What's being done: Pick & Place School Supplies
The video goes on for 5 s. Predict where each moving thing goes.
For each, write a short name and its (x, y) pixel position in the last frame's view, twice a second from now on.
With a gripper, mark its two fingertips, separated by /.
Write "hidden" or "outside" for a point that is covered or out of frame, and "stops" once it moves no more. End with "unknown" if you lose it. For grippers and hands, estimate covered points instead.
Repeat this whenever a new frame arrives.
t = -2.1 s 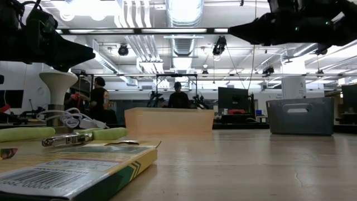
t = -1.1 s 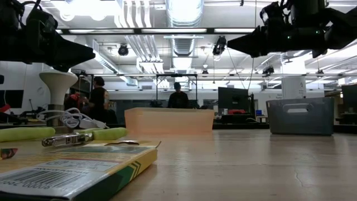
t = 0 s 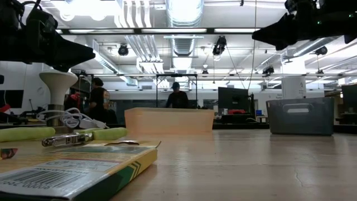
robot's left gripper: (93, 58)/(90, 55) (93, 58)/(90, 55) (93, 58)/(90, 55) (93, 59)/(90, 56) (95, 72)/(95, 66) (96, 84)/(103, 80) (88, 96)/(103, 92) (84, 99)/(104, 94) (80, 106)/(102, 101) (90, 115)/(110, 109) (84, 129)/(105, 125)

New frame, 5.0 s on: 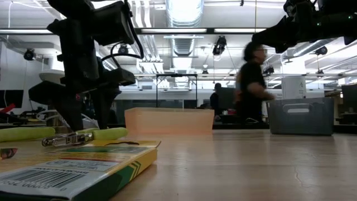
green-handled metal hole punch: (88, 136) (88, 136) (88, 136) (85, 132) (93, 129) (110, 117) (127, 100) (143, 79) (149, 77) (151, 80) (151, 86)
robot's left gripper: (84, 129)/(105, 125) (85, 134)/(105, 130) (86, 134)/(98, 132) (91, 133)/(95, 132) (94, 131)/(98, 130) (115, 107)/(119, 106) (125, 90)/(128, 89) (137, 70)/(141, 69) (141, 67)/(144, 66) (144, 71)/(146, 70) (142, 80)/(144, 79)

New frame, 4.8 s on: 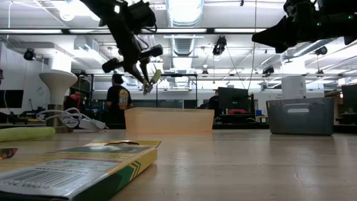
green-handled metal hole punch: (151, 83) (151, 91) (154, 104) hidden hidden hidden hidden hidden hidden hidden hidden
robot's left gripper: (141, 76)/(144, 75) (142, 86)/(145, 85) (145, 98)/(147, 97) (143, 108)/(146, 107) (142, 113)/(145, 112) (141, 117)/(144, 117) (139, 118)/(147, 117) (146, 105)/(155, 104) (154, 81)/(164, 80) (152, 73)/(161, 73) (133, 71)/(137, 73)

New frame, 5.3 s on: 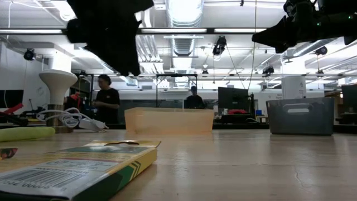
green-handled metal hole punch: (18, 134) (18, 134) (18, 134) (18, 134) (18, 134) (18, 134) (23, 132) (54, 111) (99, 78) (142, 74) (154, 75)
robot's left gripper: (125, 70)/(134, 70) (72, 84)/(83, 87) (38, 89)/(47, 97) (28, 113)/(36, 120) (27, 129)/(34, 134) (31, 132)/(36, 134) (35, 132)/(37, 133) (63, 111)/(65, 112) (115, 72)/(118, 71) (150, 63)/(153, 62) (156, 60)/(158, 59)

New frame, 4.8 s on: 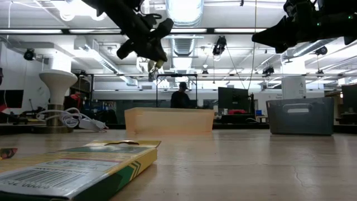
green-handled metal hole punch: (155, 70) (152, 83) (163, 102) hidden hidden hidden hidden hidden hidden hidden hidden
robot's left gripper: (159, 56)/(161, 55) (155, 72)/(158, 71) (166, 92)/(169, 92) (171, 109)/(174, 108) (172, 110)/(175, 109) (169, 111)/(173, 111) (169, 110)/(177, 108) (182, 72)/(190, 71) (169, 45)/(180, 42) (151, 45)/(163, 40) (107, 77)/(124, 76)

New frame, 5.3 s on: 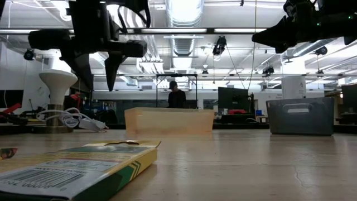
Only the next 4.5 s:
robot's left gripper: (91, 85)/(109, 86) (62, 94)/(83, 96) (57, 90)/(71, 91) (34, 73)/(50, 73) outside outside outside outside outside outside

